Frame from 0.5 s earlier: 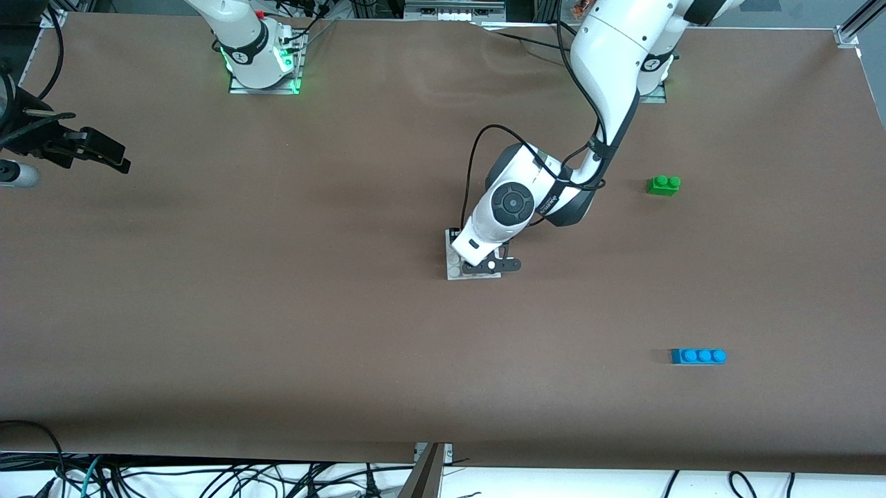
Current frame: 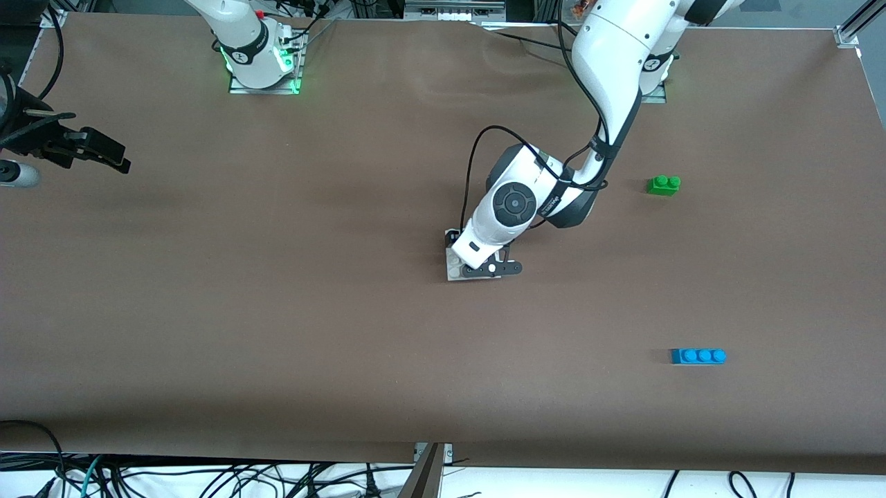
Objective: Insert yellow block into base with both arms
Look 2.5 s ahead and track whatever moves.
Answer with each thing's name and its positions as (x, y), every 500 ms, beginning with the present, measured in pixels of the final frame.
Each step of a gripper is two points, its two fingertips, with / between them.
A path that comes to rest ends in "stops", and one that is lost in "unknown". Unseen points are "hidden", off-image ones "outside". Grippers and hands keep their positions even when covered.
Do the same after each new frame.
robot's left gripper: (457, 244)/(489, 243) (462, 250)/(499, 248) (524, 237)/(564, 233) (621, 200)/(665, 196) (680, 178)/(728, 171) (683, 174)/(732, 167)

